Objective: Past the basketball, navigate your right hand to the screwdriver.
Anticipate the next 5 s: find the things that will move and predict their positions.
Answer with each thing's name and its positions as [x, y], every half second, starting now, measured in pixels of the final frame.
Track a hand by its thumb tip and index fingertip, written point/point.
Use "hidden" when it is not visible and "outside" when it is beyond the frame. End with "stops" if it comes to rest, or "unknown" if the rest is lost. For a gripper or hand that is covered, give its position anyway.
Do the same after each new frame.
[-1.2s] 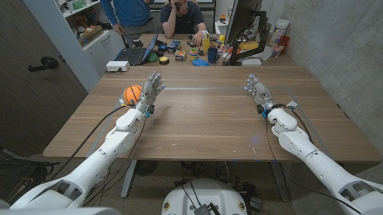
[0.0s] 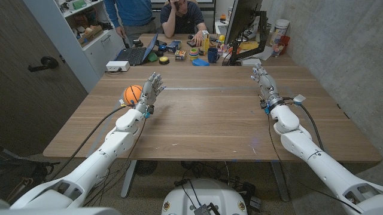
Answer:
right robot hand: [254, 69]/[258, 64] [257, 62]/[262, 57] [259, 57]/[266, 52] [257, 58]/[270, 51] [256, 61]/[274, 51] [257, 67]/[279, 55] [260, 74]/[280, 63] [260, 82]/[281, 71] [259, 89]/[278, 79] [260, 94]/[278, 85] [260, 97]/[277, 88]

